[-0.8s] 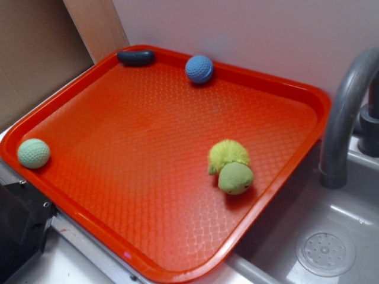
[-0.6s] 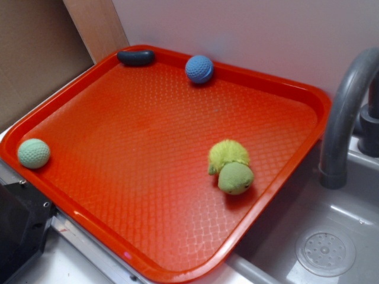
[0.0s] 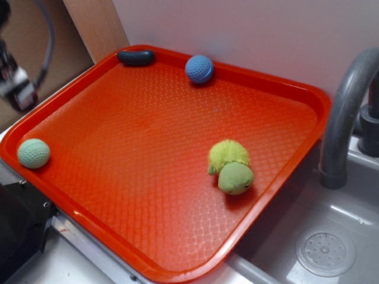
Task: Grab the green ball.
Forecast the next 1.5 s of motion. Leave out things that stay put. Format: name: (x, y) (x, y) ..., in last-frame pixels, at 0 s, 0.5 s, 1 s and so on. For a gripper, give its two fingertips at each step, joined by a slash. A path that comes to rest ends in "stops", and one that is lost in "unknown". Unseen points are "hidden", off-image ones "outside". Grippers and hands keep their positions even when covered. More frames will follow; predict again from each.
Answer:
black robot gripper: (26, 105)/(0, 83) (52, 156)/(8, 134) (49, 157)/(9, 137) (46, 158)/(10, 140)

